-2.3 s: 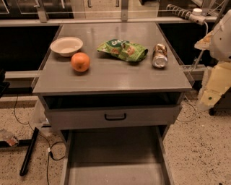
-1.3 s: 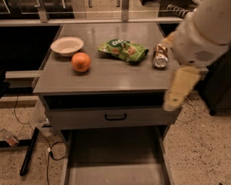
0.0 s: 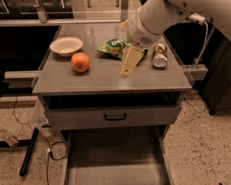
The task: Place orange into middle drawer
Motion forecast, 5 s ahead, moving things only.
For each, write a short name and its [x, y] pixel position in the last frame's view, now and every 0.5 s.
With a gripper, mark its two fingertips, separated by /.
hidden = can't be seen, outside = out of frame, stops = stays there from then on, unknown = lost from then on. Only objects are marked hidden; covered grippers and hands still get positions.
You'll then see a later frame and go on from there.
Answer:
robot gripper with yellow fingers: [123, 76]/[122, 25] [119, 77]/[118, 28] [110, 77]/[115, 35] [102, 76]/[108, 42] [96, 73]/[102, 44] [91, 76]/[96, 43] [88, 78]/[91, 44] [85, 77]/[88, 44] [84, 73]/[86, 43] [82, 68]/[82, 47] [81, 65]/[80, 51]

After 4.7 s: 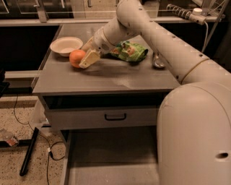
orange: [78, 59] [78, 58] [78, 58] [83, 55] [96, 52] [106, 60] [116, 69] [116, 70] [102, 62] [80, 51] [65, 43]
white paper bowl: [67, 46] [67, 46] [67, 46] [67, 46] [67, 46] [67, 46] [67, 46] [67, 46] [65, 44] [62, 41] [64, 34]
robot gripper with yellow fingers: [81, 66]/[80, 51] [81, 65]/[80, 51] [81, 65]/[79, 52] [86, 62]/[86, 49] [99, 59]/[100, 44] [108, 68]/[110, 52] [118, 77]/[120, 59] [117, 77]/[120, 60] [117, 78]/[121, 59] [117, 78]/[122, 59] [119, 91]/[131, 44]

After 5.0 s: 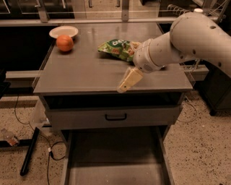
orange: [65, 43] [68, 42] [73, 41] [82, 39] [91, 38] [99, 37] [102, 37] [105, 35] stops
robot gripper with yellow fingers: [119, 91]/[131, 44] [116, 87]/[127, 42] [100, 77]/[106, 33] [86, 67]/[88, 25] [81, 61]/[83, 21] [79, 55]/[83, 18] [84, 51]/[92, 17] [90, 47]/[102, 16] [92, 44]/[106, 16] [93, 42]/[108, 17] [93, 41]/[110, 17]

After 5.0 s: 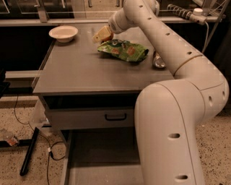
orange: [106, 35] [108, 34] [107, 34] [108, 34] [108, 34] [107, 34] [104, 34] [104, 34] [104, 34] [110, 29] [115, 25]
robot gripper with yellow fingers: [93, 41]/[110, 17] [94, 40]/[110, 17] [95, 38]/[110, 17] [93, 38]/[109, 17] [92, 39]/[108, 19] [93, 39]/[107, 20] [97, 36]/[103, 27] [97, 36]/[103, 28] [97, 36]/[103, 28] [103, 31]/[108, 23] [108, 27]/[114, 19]

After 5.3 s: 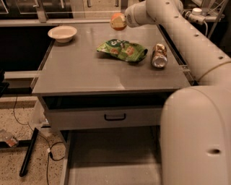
orange: [119, 22] [132, 19] [146, 17] [149, 31] [142, 48] [139, 56] [140, 80] [144, 106] [151, 116] [147, 121] [137, 132]
robot gripper with yellow fingers: [111, 24]/[117, 16] [123, 23]/[131, 13] [135, 22]/[146, 10] [136, 37]/[150, 24] [130, 53]/[143, 41] [128, 61]/[141, 48] [129, 85]/[143, 72] [133, 112]/[149, 97] [139, 122]/[156, 106] [136, 126]/[152, 110] [127, 139]/[142, 122]

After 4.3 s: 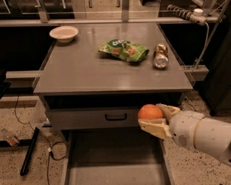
orange: [151, 117] [140, 128] [133, 139] [127, 149] [121, 159] [121, 159] [124, 157] [127, 155] [129, 155] [130, 155] [131, 156]
robot gripper with yellow fingers: [139, 122]/[156, 107] [130, 135]/[146, 118] [124, 146]/[138, 129] [118, 156]/[132, 140] [113, 167]/[126, 151] [114, 167]/[126, 150] [117, 164]/[128, 148] [121, 162]/[131, 147] [124, 162]/[133, 147] [125, 163]/[133, 147] [124, 166]/[135, 146]

